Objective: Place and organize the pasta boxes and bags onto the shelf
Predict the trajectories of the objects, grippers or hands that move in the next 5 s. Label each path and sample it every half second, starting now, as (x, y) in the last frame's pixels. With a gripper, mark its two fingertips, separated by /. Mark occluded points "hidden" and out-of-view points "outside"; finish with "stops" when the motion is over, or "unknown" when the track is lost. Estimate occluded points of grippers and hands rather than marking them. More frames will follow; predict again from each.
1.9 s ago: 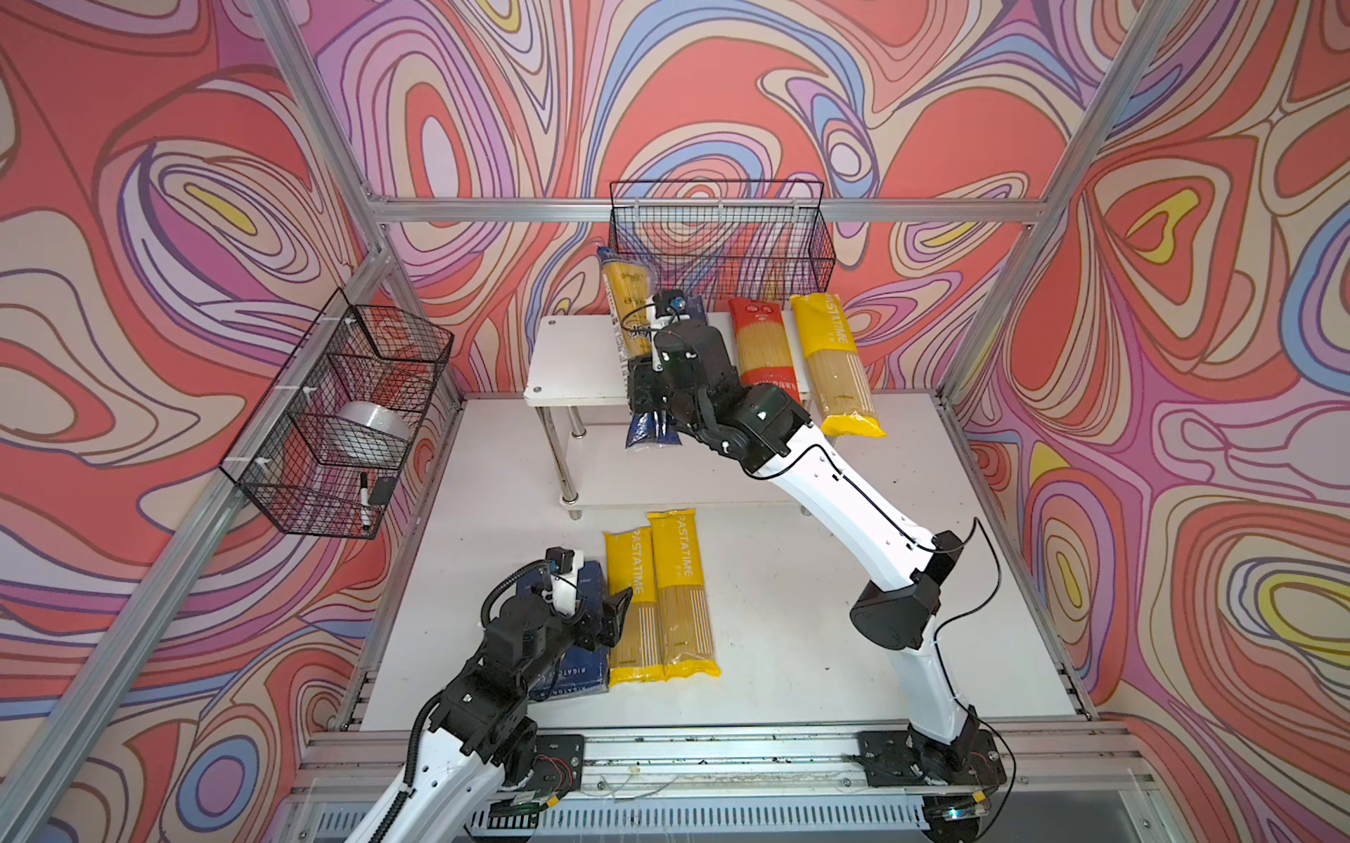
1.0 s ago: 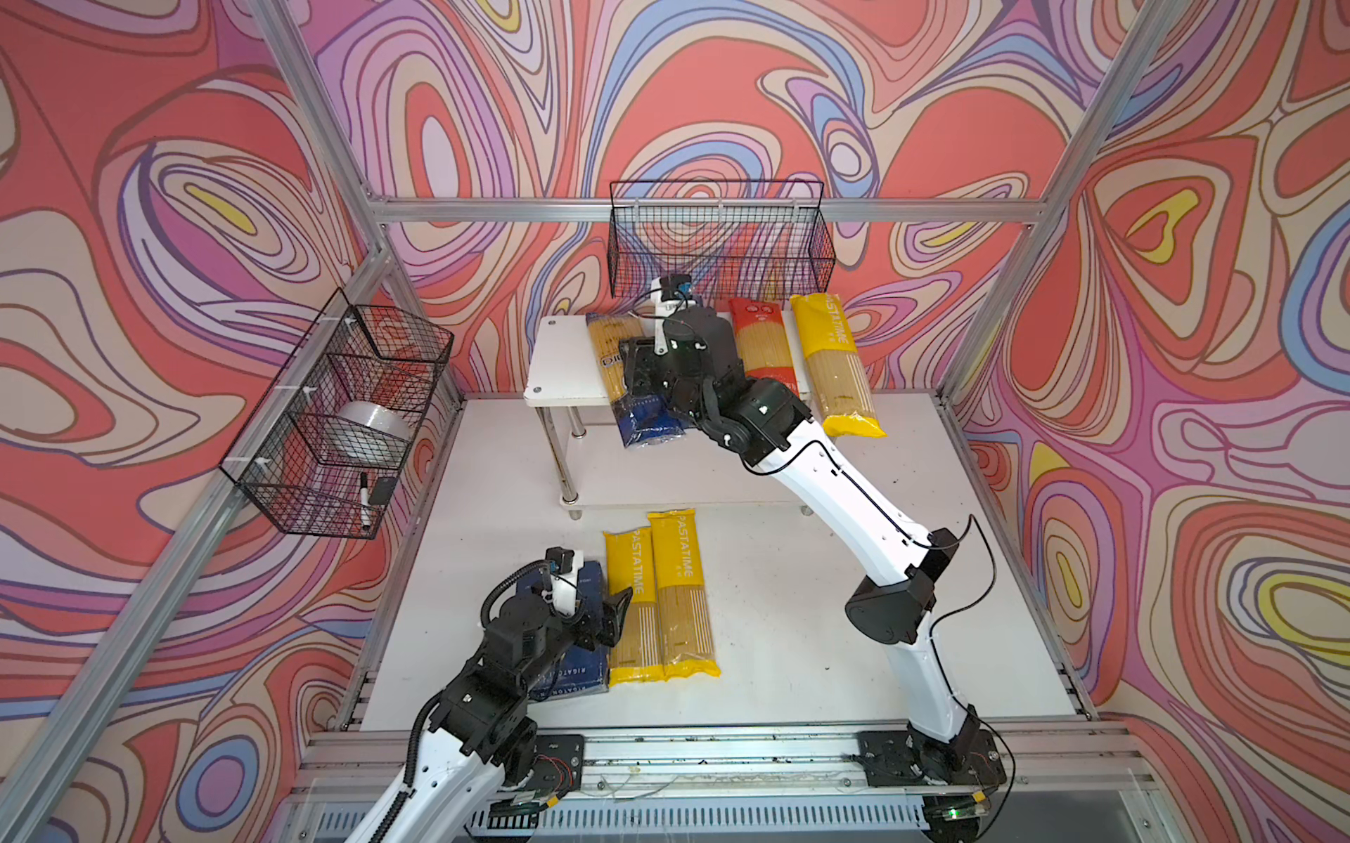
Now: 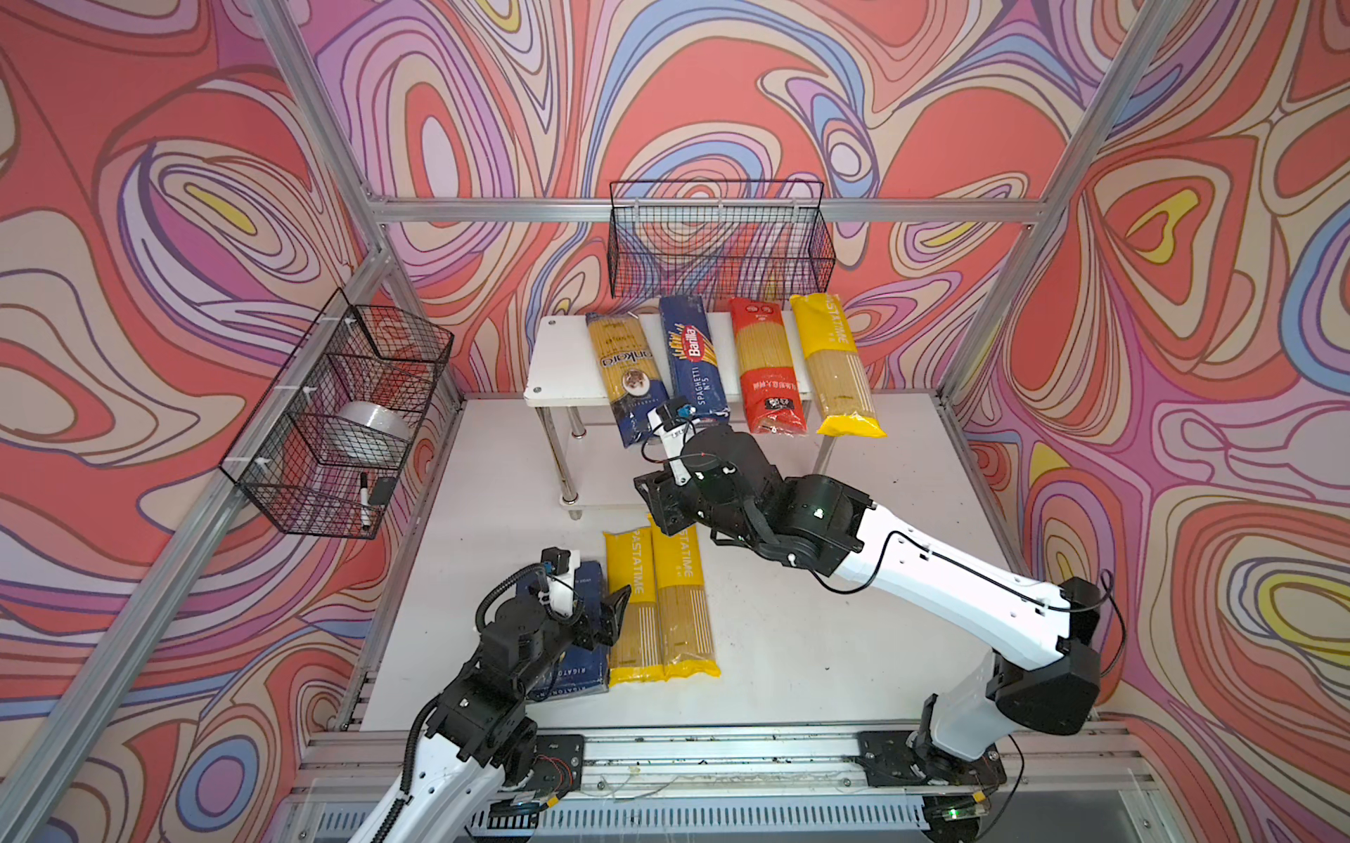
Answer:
robot's right gripper: (637, 481)/(662, 469) (615, 464)/(640, 453) (604, 443)/(628, 434) (601, 433)/(625, 424) (606, 508)/(631, 491) (708, 621)/(736, 606) (715, 654)/(754, 639) (703, 633)/(745, 621) (686, 627)/(729, 609) (670, 624)/(714, 607) (674, 622)/(720, 607)

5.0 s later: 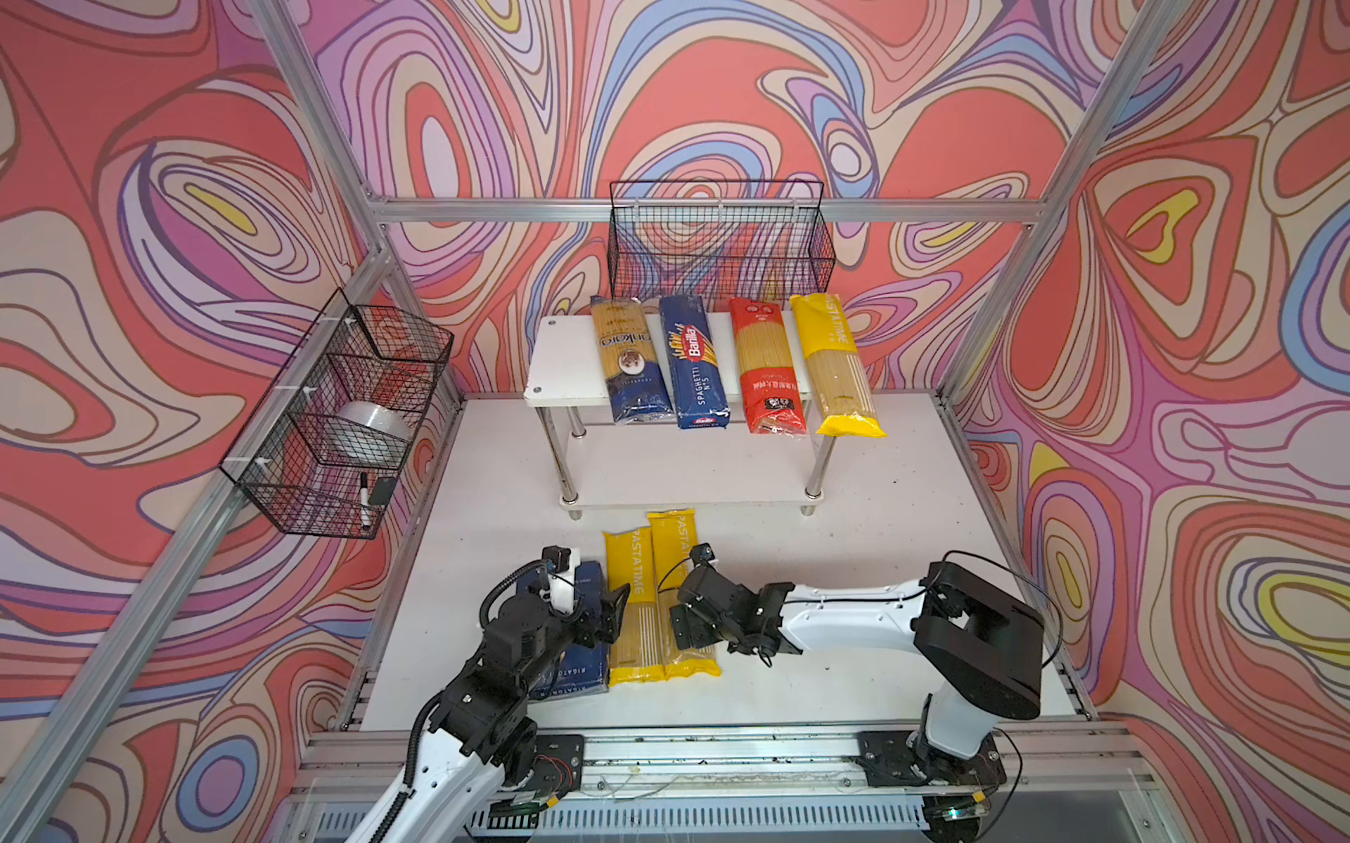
yellow spaghetti bag: (683, 592) (698, 594) (698, 594) (698, 594) (698, 594) (698, 594) (698, 594) (702, 598) (705, 601) (712, 600) (722, 595)
robot's right gripper: (674, 622)/(720, 607) (715, 631)/(762, 617) (698, 626)/(743, 604) (686, 637)/(729, 612) (679, 629)/(722, 606) (678, 625)/(722, 604) (686, 620)/(720, 605) (697, 624)/(720, 615) (703, 623)/(716, 618) (716, 627)/(725, 623) (727, 620)/(736, 616)

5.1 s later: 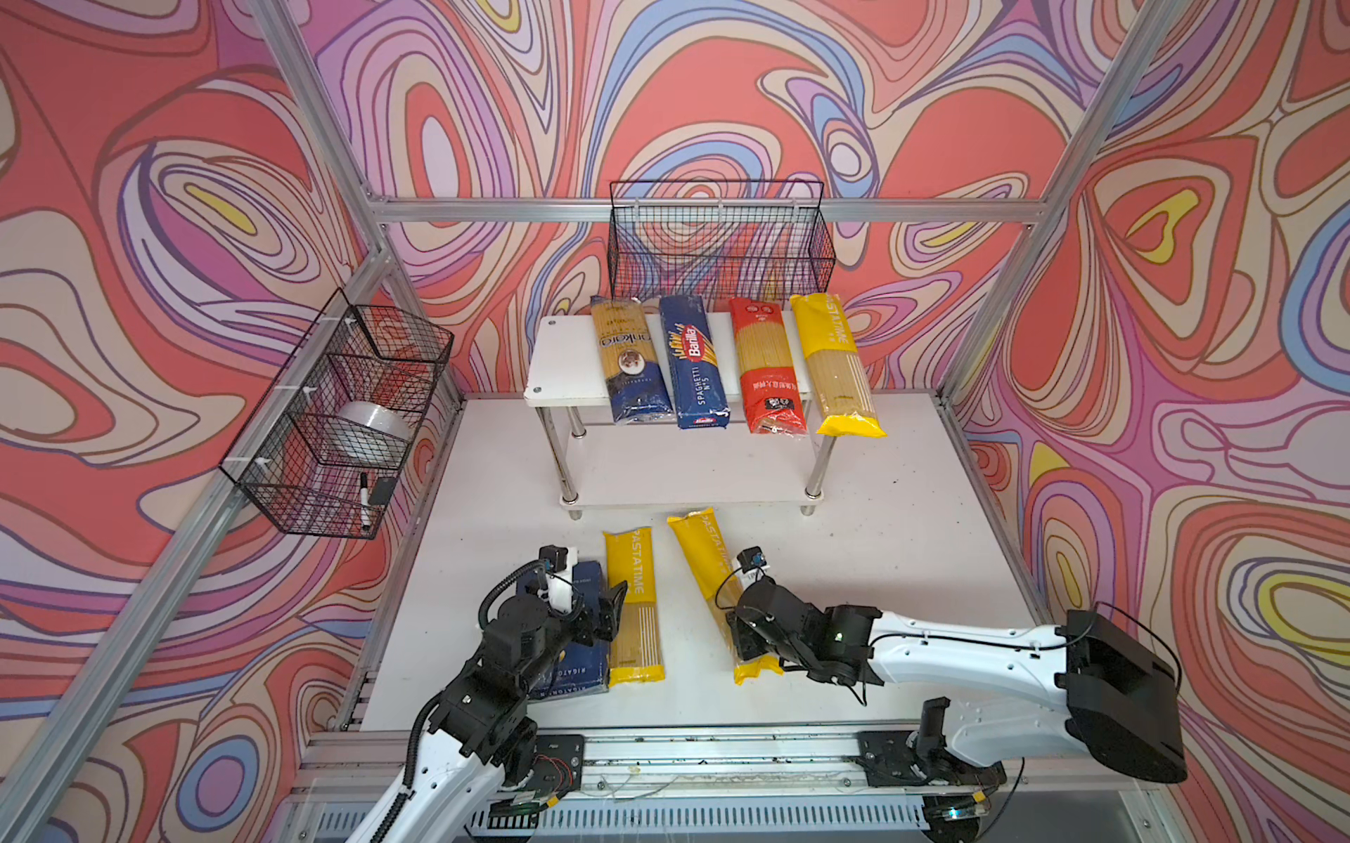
yellow spaghetti bag: (723, 594) (750, 582) (773, 562) (784, 537) (786, 515) (784, 492) (783, 476) (780, 464) stops
robot's right gripper: (729, 616)/(738, 613) (755, 609)/(764, 605) (780, 582)/(789, 580) (788, 555)/(798, 555) (782, 533)/(791, 533) (785, 509)/(794, 509) (782, 492)/(791, 492) (782, 483)/(791, 483) (768, 468)/(794, 469) (782, 512)/(809, 514) (773, 546)/(799, 547)

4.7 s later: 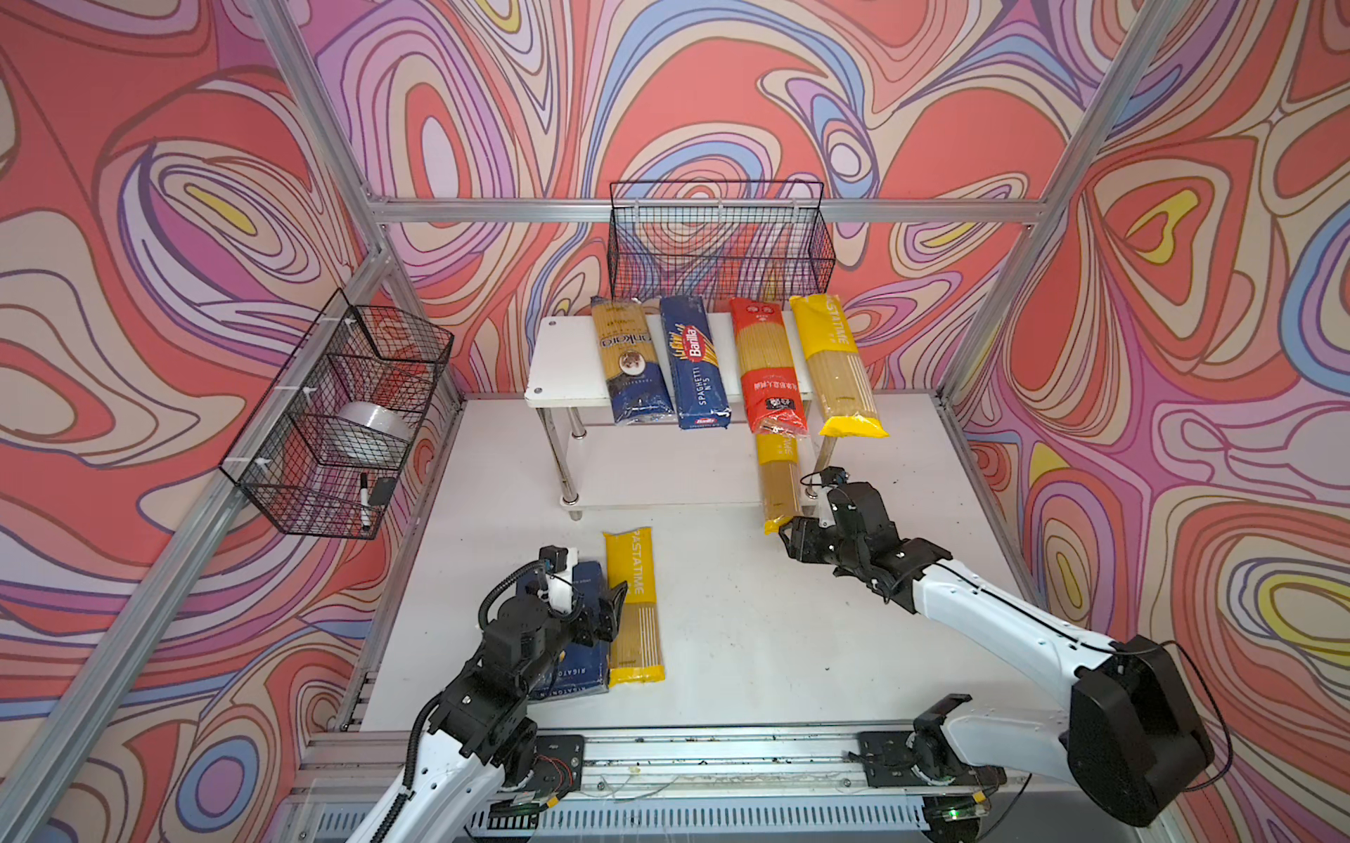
robot's left gripper: (573, 572)/(624, 584) (573, 571)/(624, 584) (573, 571)/(624, 584) (574, 572)/(625, 585) (574, 575)/(625, 587) (561, 569)/(615, 578) (537, 561)/(595, 566) stops
robot's right gripper: (781, 530)/(808, 532) (766, 546)/(792, 547) (753, 538)/(779, 539) (747, 523)/(774, 524) (671, 638)/(705, 621) (663, 665)/(704, 643) (640, 623)/(682, 603) (625, 637)/(666, 612) (621, 635)/(663, 611) (658, 631)/(700, 609) (638, 633)/(679, 612)

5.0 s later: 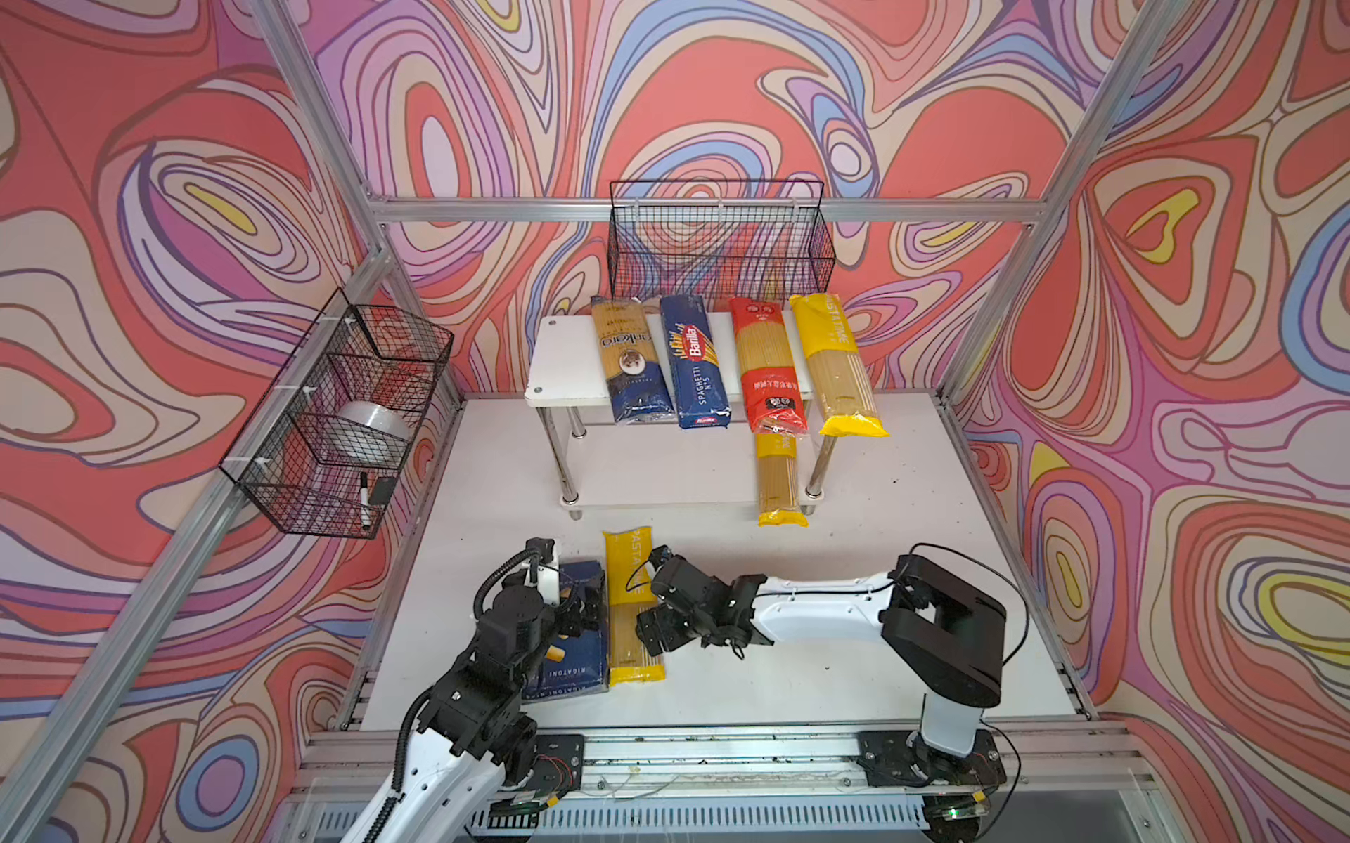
yellow spaghetti bag: (633, 605) (639, 604) (651, 604) (661, 605) (662, 605) (662, 605) (662, 605) (664, 607) (686, 604) (700, 594) (711, 577)
robot's right gripper: (638, 633)/(679, 612) (640, 625)/(682, 603) (676, 625)/(718, 604) (675, 636)/(712, 603) (658, 650)/(693, 615) (656, 643)/(690, 611) (659, 635)/(684, 614) (667, 628)/(679, 619) (694, 627)/(706, 621) (702, 611)/(713, 605) (714, 595)/(725, 590)

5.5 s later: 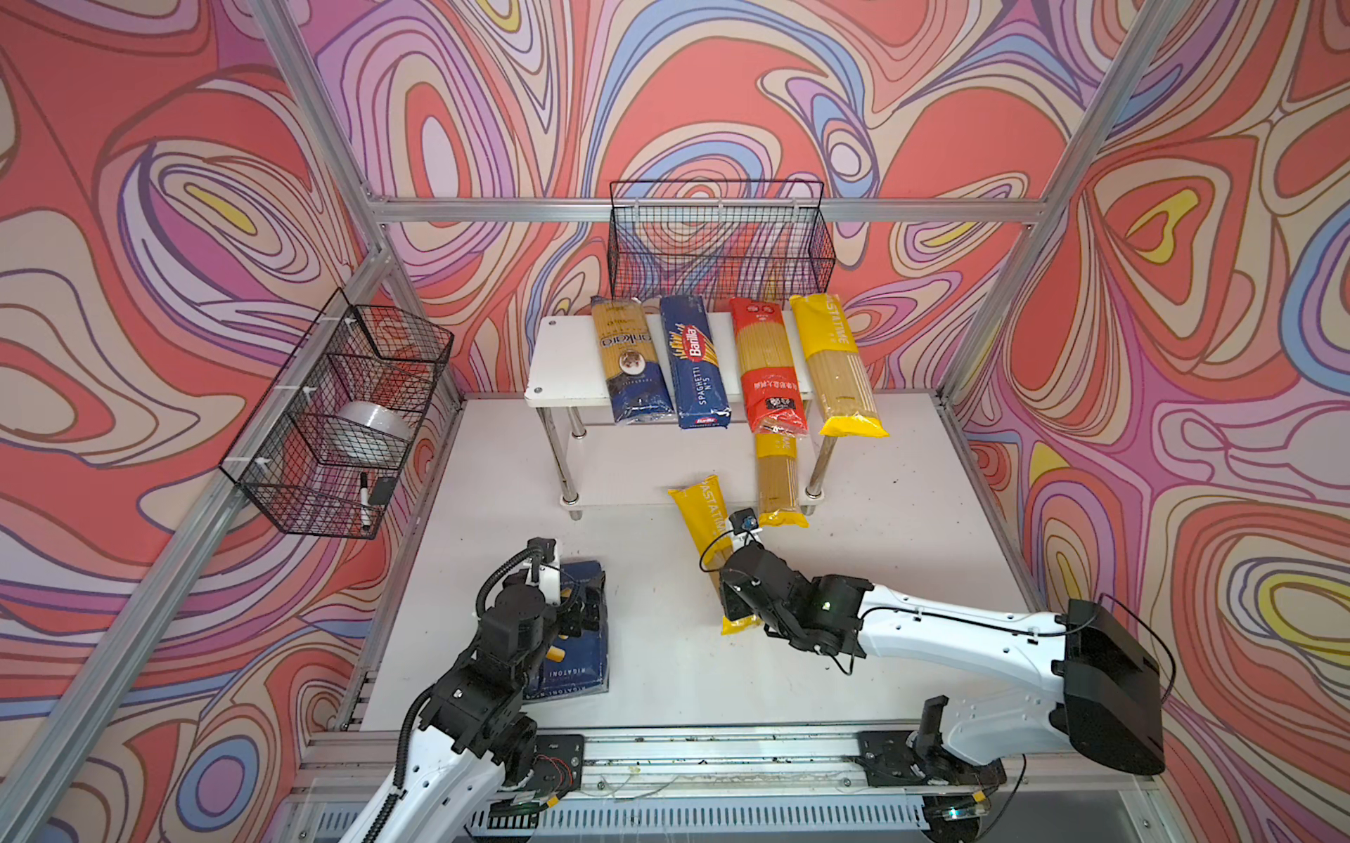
yellow spaghetti bag: (719, 554) (723, 523) (722, 491) (725, 476) (728, 467) stops
robot's right gripper: (722, 570)/(734, 567) (729, 534)/(741, 533) (723, 507)/(734, 507) (738, 485)/(748, 486) (733, 489)/(742, 490) (733, 477)/(741, 478) (732, 470)/(739, 472) (732, 470)/(739, 471) (728, 477)/(750, 482) (712, 503)/(739, 507) (669, 616)/(698, 605)

